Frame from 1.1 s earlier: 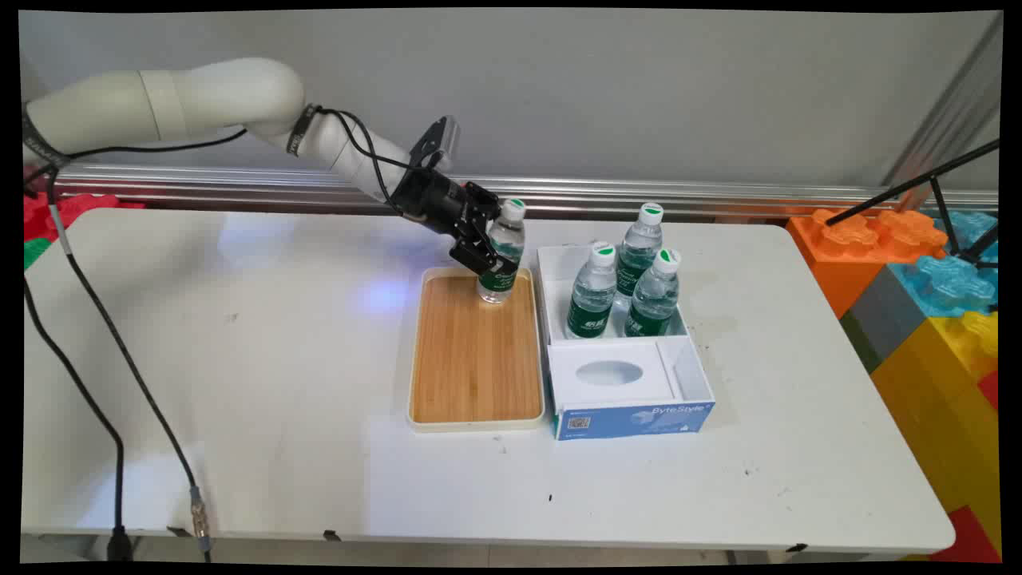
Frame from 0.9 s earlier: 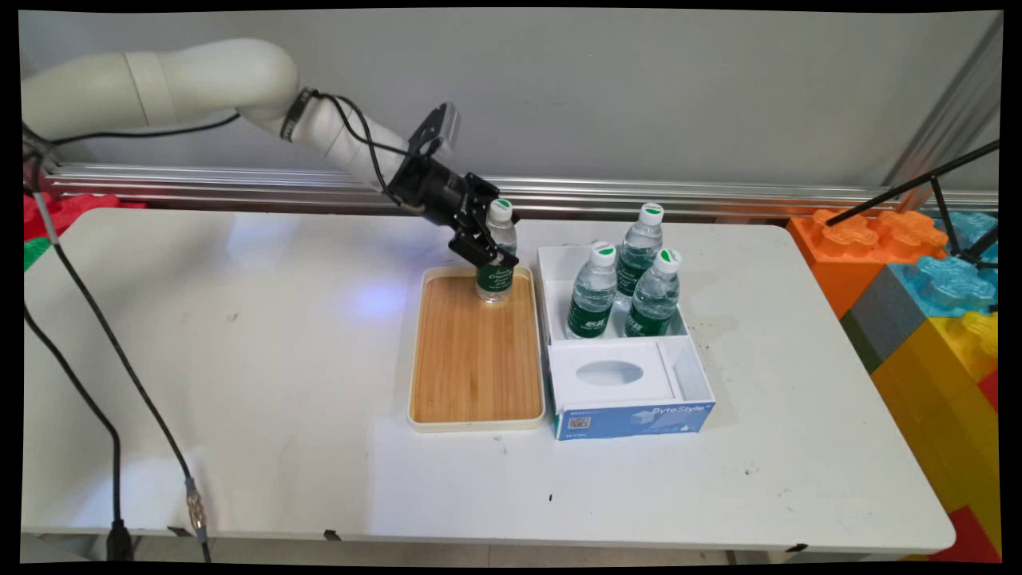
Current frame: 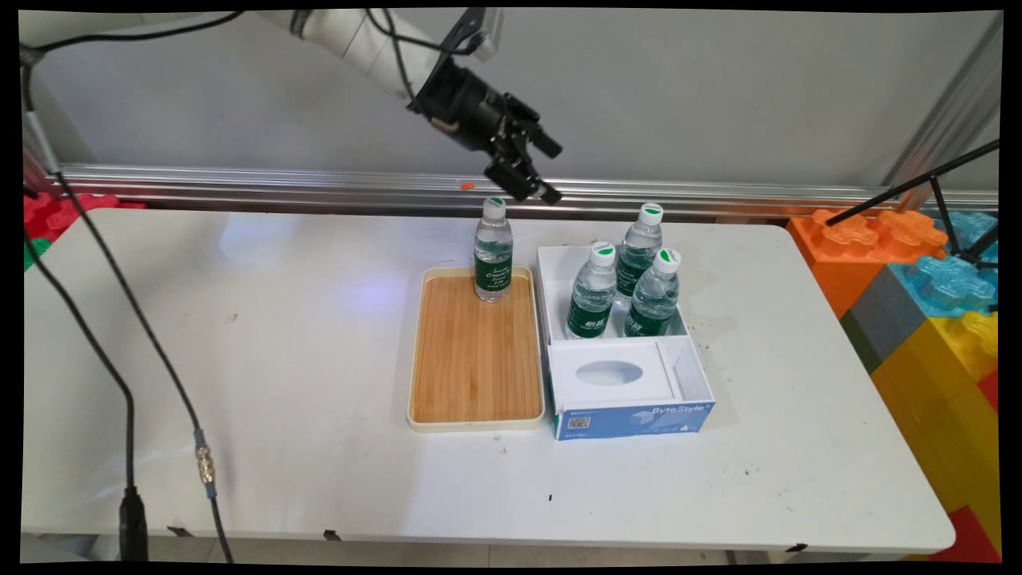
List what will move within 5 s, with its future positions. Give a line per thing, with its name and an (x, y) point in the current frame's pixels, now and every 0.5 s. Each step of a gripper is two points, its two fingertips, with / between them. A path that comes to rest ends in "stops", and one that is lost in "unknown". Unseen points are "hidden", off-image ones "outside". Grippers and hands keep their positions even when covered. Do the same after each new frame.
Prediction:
water bottle with green label: (639, 256) (639, 256) (639, 256) (639, 256) (639, 256) (639, 256) (640, 252) (646, 219) (655, 168) (655, 118) (599, 106)
black robot gripper: (556, 198)/(557, 152) (580, 200)/(582, 153) (597, 227)/(604, 185) (611, 239)/(618, 200) (624, 252)/(632, 215) (638, 265)/(645, 227) (645, 264)/(650, 232) (654, 232)/(658, 203) (666, 181)/(669, 154) (673, 131)/(675, 103) (621, 120)/(621, 89)

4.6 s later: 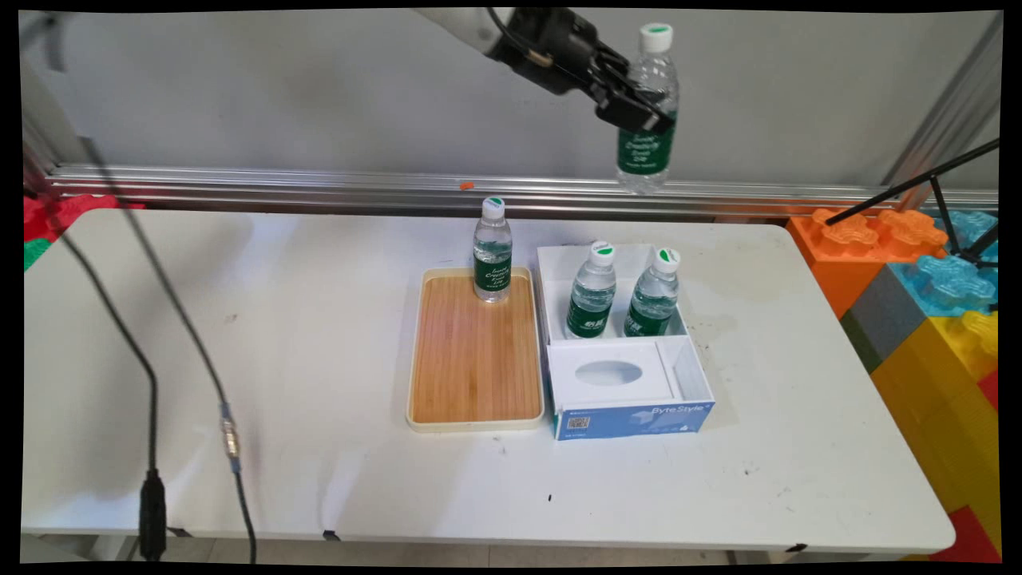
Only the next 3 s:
water bottle with green label: (648, 112) (587, 104) (478, 142) (406, 183) (417, 225) (430, 249) (443, 267)
black robot gripper: (667, 125)/(669, 96) (609, 119)/(609, 87) (495, 161)/(497, 128) (418, 205)/(423, 172) (426, 244)/(431, 214) (434, 266)/(439, 237) (442, 283)/(448, 254)

